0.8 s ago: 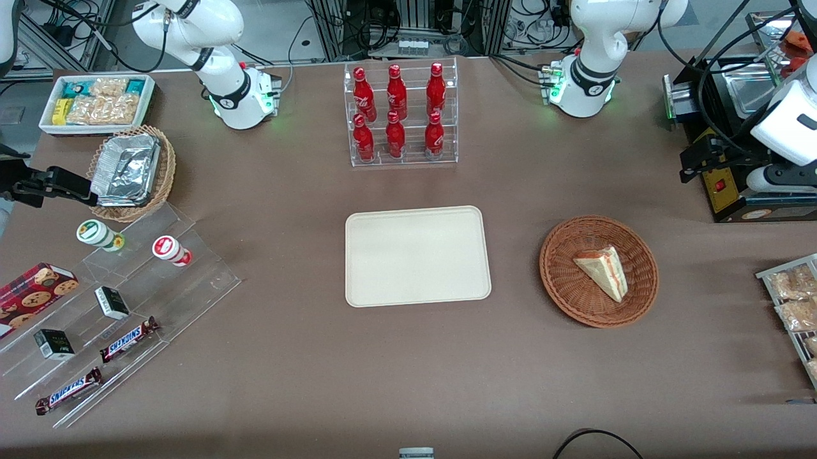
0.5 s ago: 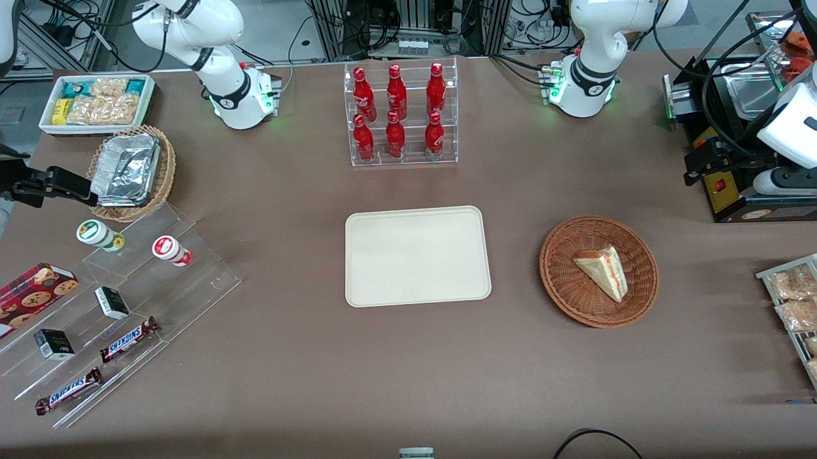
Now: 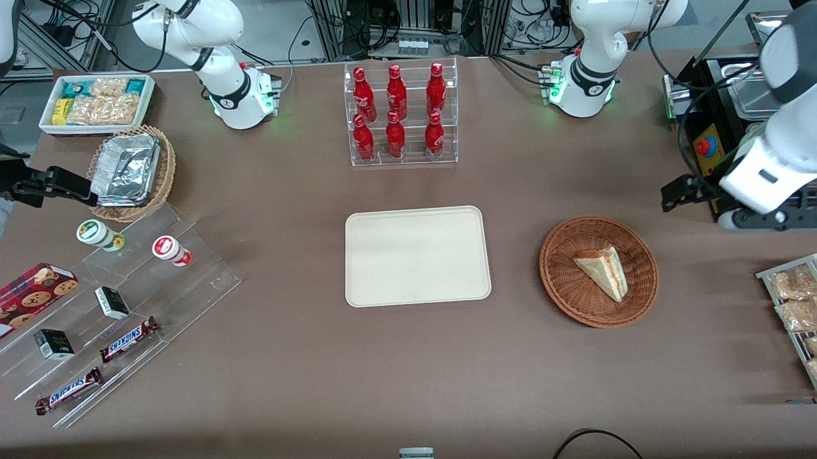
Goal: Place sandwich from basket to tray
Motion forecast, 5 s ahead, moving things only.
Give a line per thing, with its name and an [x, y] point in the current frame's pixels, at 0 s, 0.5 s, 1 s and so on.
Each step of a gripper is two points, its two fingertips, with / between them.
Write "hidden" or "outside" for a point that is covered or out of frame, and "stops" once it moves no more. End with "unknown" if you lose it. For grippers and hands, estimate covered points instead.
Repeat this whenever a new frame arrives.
triangular sandwich: [605, 272] [605, 272] [605, 272] [605, 272] [605, 272] [605, 274] [584, 259] [519, 239] [442, 245] [426, 249] [419, 252]
gripper: [666, 208]/[715, 207] [628, 247]/[665, 234] [612, 255]/[641, 237] [600, 264]/[627, 246] [591, 268]/[617, 251] [594, 270]/[607, 261] [606, 254]/[612, 250] [511, 217]/[518, 216] [434, 222]/[441, 222] [409, 241]/[416, 241] [408, 243]/[416, 243]

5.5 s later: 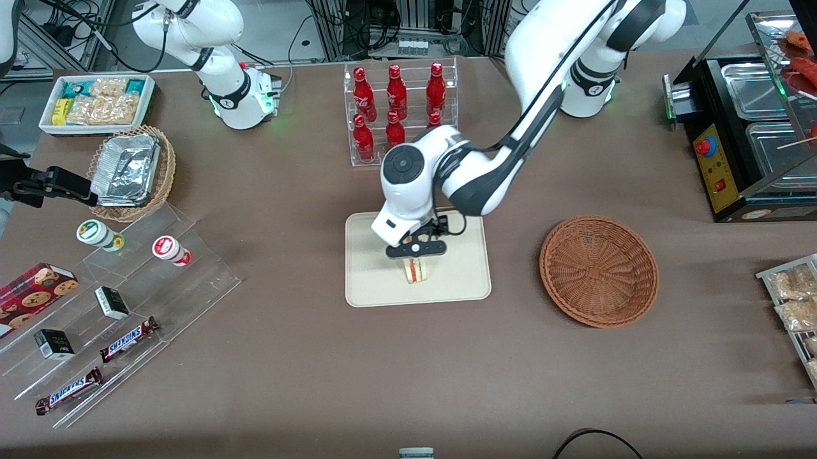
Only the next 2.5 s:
gripper: [403, 243]/[435, 239] [487, 244]/[528, 227] [566, 237]/[610, 220] [603, 206]/[651, 194] [637, 190]/[685, 181] [645, 187]/[694, 179]

